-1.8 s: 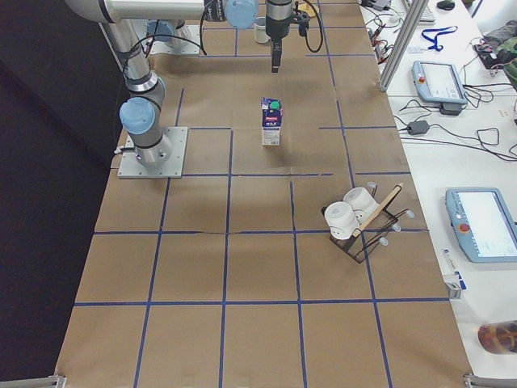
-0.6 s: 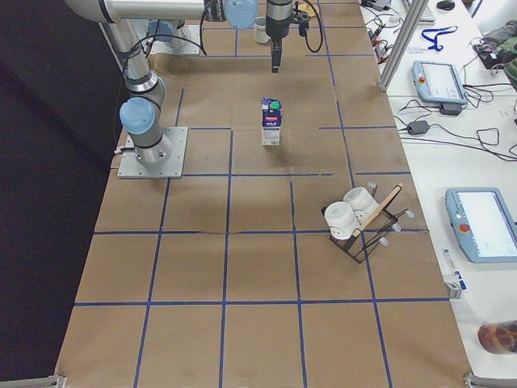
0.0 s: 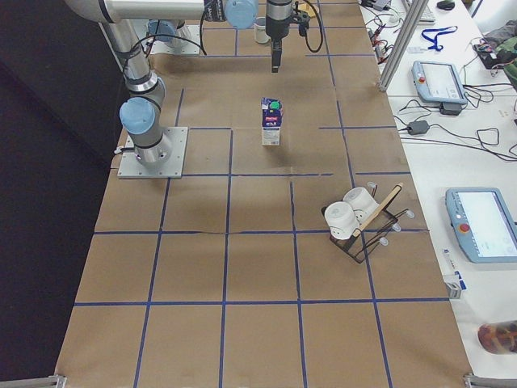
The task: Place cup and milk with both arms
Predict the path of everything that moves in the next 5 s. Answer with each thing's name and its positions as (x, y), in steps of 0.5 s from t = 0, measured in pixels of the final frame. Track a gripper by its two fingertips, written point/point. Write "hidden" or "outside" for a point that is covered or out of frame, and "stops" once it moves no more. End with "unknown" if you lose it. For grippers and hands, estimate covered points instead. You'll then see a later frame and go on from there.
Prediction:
robot's left gripper: outside/(271, 2) outside outside outside/(262, 9) (258, 4)/(258, 14) (260, 10)/(259, 19) (262, 11)/(262, 20) (262, 16)/(262, 22) (262, 19)/(262, 23) (263, 20)/(263, 21) (277, 15)/(277, 16)

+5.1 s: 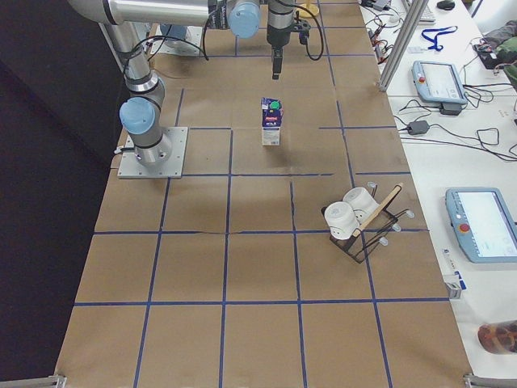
robot's left gripper: (282, 17)/(282, 17) (298, 34)/(298, 34) (312, 49)/(312, 49) (317, 59)/(317, 60) (316, 62)/(316, 62) (315, 59)/(315, 65) (316, 48)/(317, 59) (309, 26)/(310, 37) (291, 3)/(291, 14) outside outside
robot's right gripper: (275, 63)/(275, 79) (275, 63)/(275, 79) (275, 63)/(275, 79) (275, 63)/(275, 79) (275, 63)/(275, 79) (275, 63)/(275, 79) (275, 69)/(275, 85) (269, 77)/(269, 94) (271, 84)/(271, 101) (269, 95)/(269, 112) (266, 102)/(265, 118)

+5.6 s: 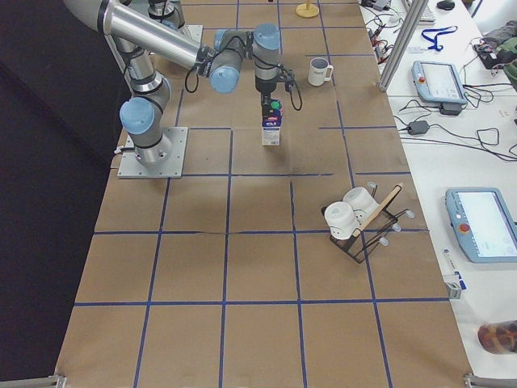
blue and white milk carton: (271, 122) (274, 121) (277, 120) (288, 111) (307, 95) (319, 82) (324, 75) (321, 76) (318, 77) stops
robot's right gripper: (265, 102)/(265, 119) (265, 107)/(265, 117) (268, 108)/(268, 115) (278, 97)/(278, 105) (296, 80)/(296, 88) (319, 62)/(322, 69) (320, 59)/(322, 65) (316, 58)/(317, 65) (317, 59)/(318, 66) (323, 54)/(325, 68) (322, 50)/(324, 63)

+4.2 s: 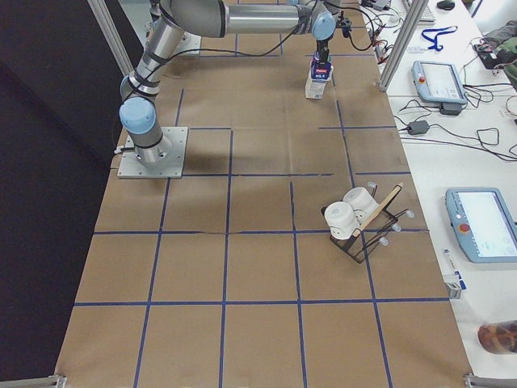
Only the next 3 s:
robot's right gripper: (319, 57)/(320, 68) (324, 54)/(326, 67) (320, 46)/(322, 60) (306, 45)/(309, 59) (279, 55)/(280, 71) (269, 58)/(268, 74) (270, 59)/(269, 75)

